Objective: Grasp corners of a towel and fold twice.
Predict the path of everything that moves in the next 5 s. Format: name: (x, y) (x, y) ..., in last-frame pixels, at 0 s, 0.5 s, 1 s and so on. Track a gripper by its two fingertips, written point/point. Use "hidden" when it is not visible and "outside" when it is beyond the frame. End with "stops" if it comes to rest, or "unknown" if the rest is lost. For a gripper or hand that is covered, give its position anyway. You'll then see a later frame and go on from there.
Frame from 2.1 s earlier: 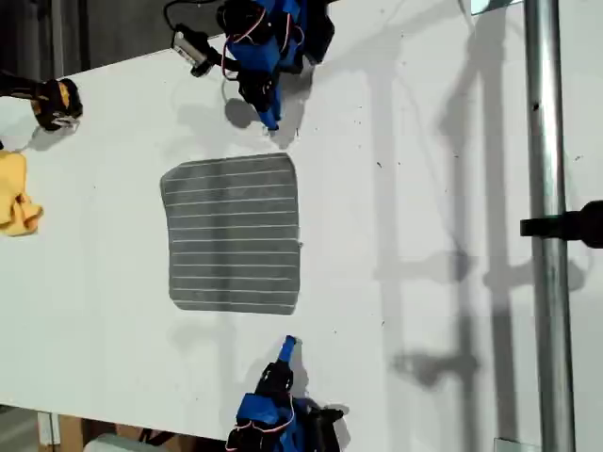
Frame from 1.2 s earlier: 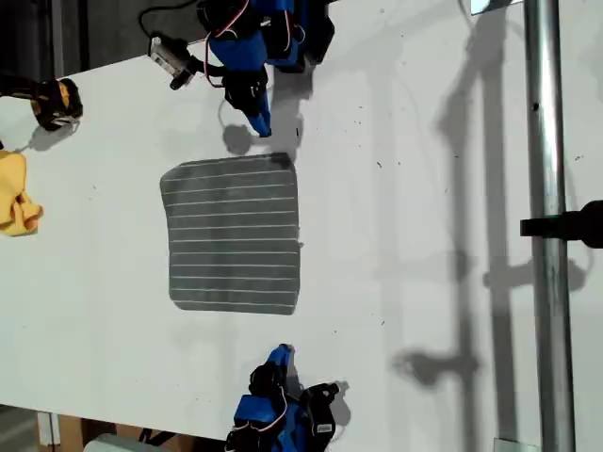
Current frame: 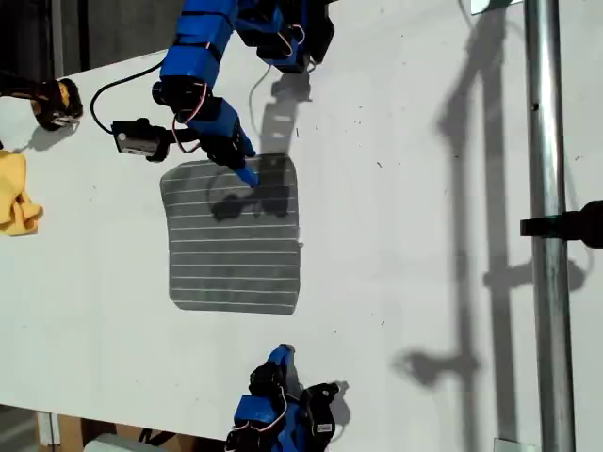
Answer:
robot's left gripper: (285, 343)/(285, 343) (285, 343)/(285, 343) (285, 343)/(285, 343) (285, 343)/(285, 343) (285, 343)/(285, 343) (285, 343)/(285, 343) (284, 342)/(284, 342) (269, 344)/(269, 344) (262, 307)/(262, 308) (266, 300)/(254, 321) (281, 295)/(265, 318)
robot's right gripper: (249, 154)/(250, 174) (253, 148)/(256, 185) (266, 151)/(269, 183) (273, 151)/(276, 181) (275, 151)/(278, 174) (274, 152)/(274, 153) (274, 155)/(274, 155) stops

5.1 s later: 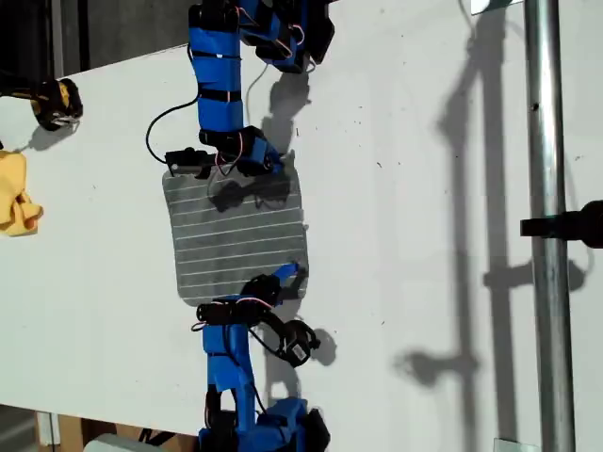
grey striped towel: (237, 231) (237, 231) (236, 231) (238, 230) (244, 229) (247, 229) (233, 231) (225, 234) (217, 237) (217, 237) (223, 235)
robot's left gripper: (283, 293)/(267, 316) (292, 292)/(279, 311) (292, 290)/(288, 296) (289, 287)/(288, 287) (277, 276)/(277, 276) (286, 284)/(285, 285) (242, 288)/(242, 289) (213, 294)/(212, 294) (197, 295)/(197, 296) (214, 297)/(214, 298) (236, 297)/(235, 297)
robot's right gripper: (274, 158)/(274, 158) (274, 157)/(274, 157) (273, 155)/(273, 155) (275, 155)/(275, 156) (270, 167)/(270, 167) (271, 166)/(271, 166) (226, 163)/(226, 164) (191, 178)/(191, 178) (169, 176)/(169, 176) (189, 166)/(189, 166) (215, 159)/(215, 159)

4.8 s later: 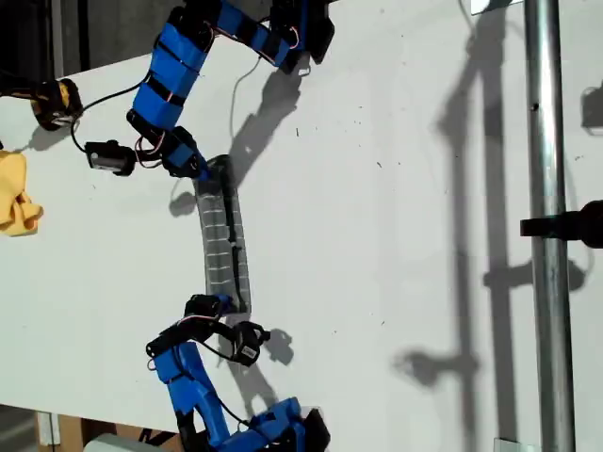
grey striped towel: (222, 235) (224, 235) (224, 234) (224, 234) (224, 234) (224, 234) (224, 234) (224, 234) (225, 236) (227, 203) (225, 173)
robot's left gripper: (230, 297)/(229, 297) (241, 294)/(240, 294) (232, 303)/(226, 324) (227, 330)/(225, 351) (248, 340)/(248, 341) (274, 331)/(274, 332) stops
robot's right gripper: (203, 161)/(203, 161) (222, 156)/(222, 156) (215, 142)/(216, 161) (191, 105)/(187, 131) (220, 98)/(212, 119) (218, 107)/(211, 132) (198, 132)/(198, 161) (212, 158)/(214, 183) (214, 168)/(215, 180) (220, 131)/(220, 132) (217, 95)/(217, 96)

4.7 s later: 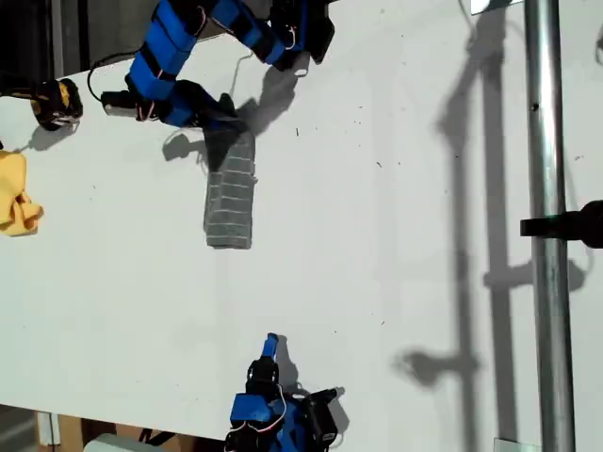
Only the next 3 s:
grey striped towel: (228, 177) (223, 170) (222, 181) (221, 194) (220, 204) stops
robot's right gripper: (221, 106)/(221, 107) (200, 111)/(200, 112) (196, 166)/(196, 167) (210, 196)/(209, 197) (209, 207)/(209, 241) (158, 177)/(152, 206) (227, 112)/(227, 112)

